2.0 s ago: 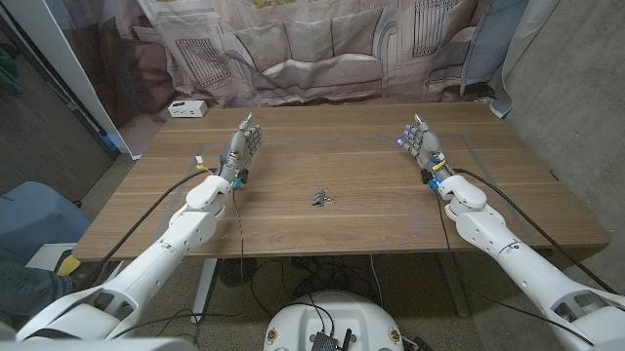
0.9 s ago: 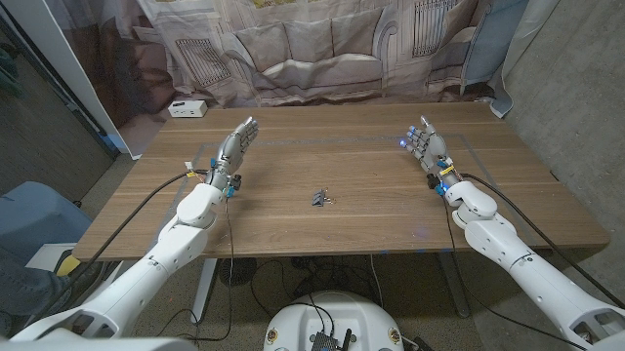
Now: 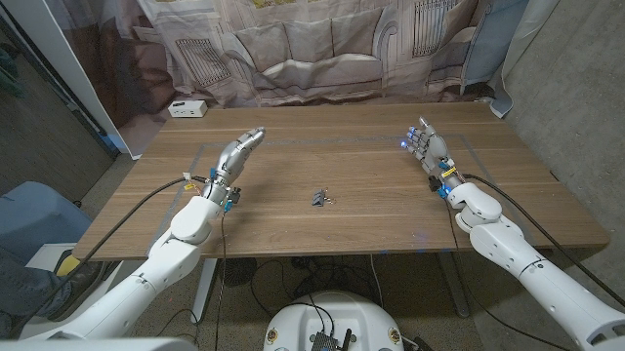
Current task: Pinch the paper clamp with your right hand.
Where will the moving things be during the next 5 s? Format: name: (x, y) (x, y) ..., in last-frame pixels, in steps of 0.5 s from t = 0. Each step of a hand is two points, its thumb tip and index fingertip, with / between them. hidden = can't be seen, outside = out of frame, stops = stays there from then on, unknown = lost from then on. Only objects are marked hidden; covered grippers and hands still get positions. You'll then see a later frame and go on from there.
left robot hand: (264, 133)/(263, 128) (272, 143)/(271, 134) (281, 154)/(279, 140) (289, 163)/(282, 142) (293, 169)/(284, 144) (297, 174)/(289, 147) (298, 178)/(293, 150) (299, 183)/(298, 154) (301, 189)/(304, 159) (302, 194)/(308, 165) (301, 198)/(312, 171)
right robot hand: (421, 118)/(411, 129) (424, 118)/(413, 129) (428, 118)/(417, 128) (431, 119)/(420, 129) (433, 120)/(422, 130) (436, 122)/(425, 131) (437, 121)/(425, 131) (438, 119)/(426, 129) (442, 115)/(428, 125) (445, 114)/(430, 124) (447, 115)/(432, 126)

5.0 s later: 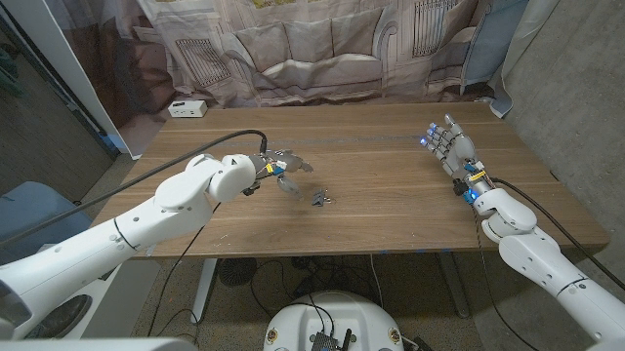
left robot hand: (301, 198)/(312, 171) (301, 200)/(316, 176) (306, 200)/(319, 176) (310, 202)/(322, 181) (312, 203)/(324, 185) (313, 205)/(325, 189) stops

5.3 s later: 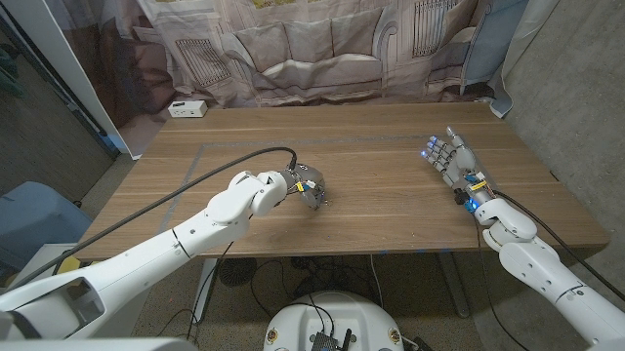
dark grey binder clip: (317, 199) (321, 195) (324, 188) (330, 167) (337, 145) (347, 127) (358, 117) (369, 110) (380, 108) (385, 107) (391, 105)
left robot hand: (315, 209)/(321, 192) (319, 204)/(322, 188) (323, 198)/(324, 181) (329, 174)/(327, 160) (338, 153)/(333, 137) (347, 136)/(342, 120) (358, 127)/(354, 110) (370, 120)/(366, 102) (378, 119)/(377, 99) (383, 117)/(382, 97) (389, 115)/(388, 95)
right robot hand: (448, 128)/(432, 138) (449, 127)/(433, 138) (451, 126)/(435, 137) (454, 118)/(439, 129) (451, 115)/(440, 124) (442, 113)/(440, 122) (435, 111)/(442, 112) (428, 107)/(445, 99) (423, 102)/(446, 88) (419, 100)/(447, 83) (411, 99)/(442, 84)

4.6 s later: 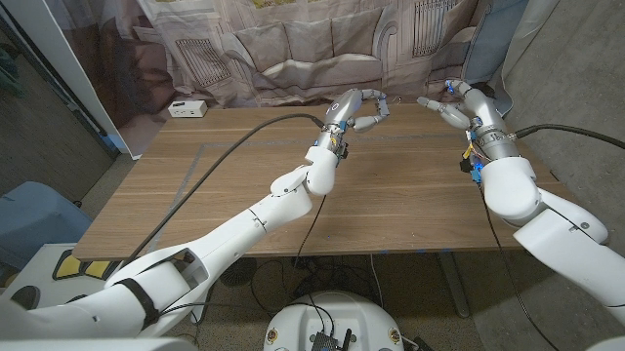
dark grey binder clip: (386, 106) (392, 105) (397, 104) (401, 103) (405, 101) (409, 100) (412, 100) (415, 101) stops
left robot hand: (384, 117)/(383, 97) (390, 115)/(389, 95) (395, 115)/(395, 94) (399, 113)/(399, 93) (403, 112)/(403, 92) (407, 111)/(407, 90) (410, 112)/(412, 89) (413, 114)/(415, 91) stops
right robot hand: (418, 99)/(447, 83) (410, 99)/(441, 84) (406, 99)/(437, 84) (405, 100)/(435, 86) (403, 101)/(433, 87) stops

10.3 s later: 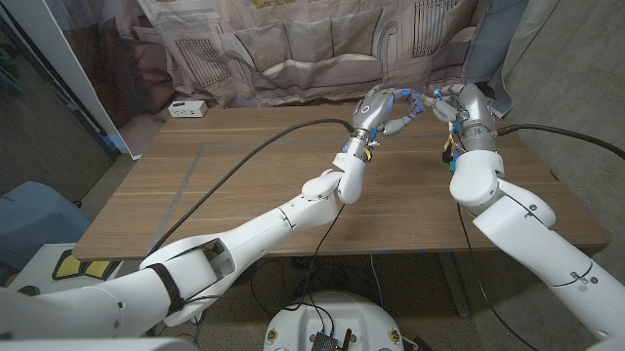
left robot hand: (414, 115)/(414, 93) (411, 115)/(408, 92) (405, 115)/(402, 90) (391, 116)/(388, 91) (375, 114)/(370, 91) (361, 111)/(354, 89) (353, 107)/(344, 87) (346, 102)/(336, 86) (341, 100)/(331, 87) stops
right robot hand: (422, 98)/(436, 94) (423, 98)/(436, 93) (425, 98)/(437, 94) (430, 98)/(441, 94) (434, 98)/(445, 94) (436, 96)/(447, 93) (436, 94)/(447, 91) (433, 94)/(442, 90) stops

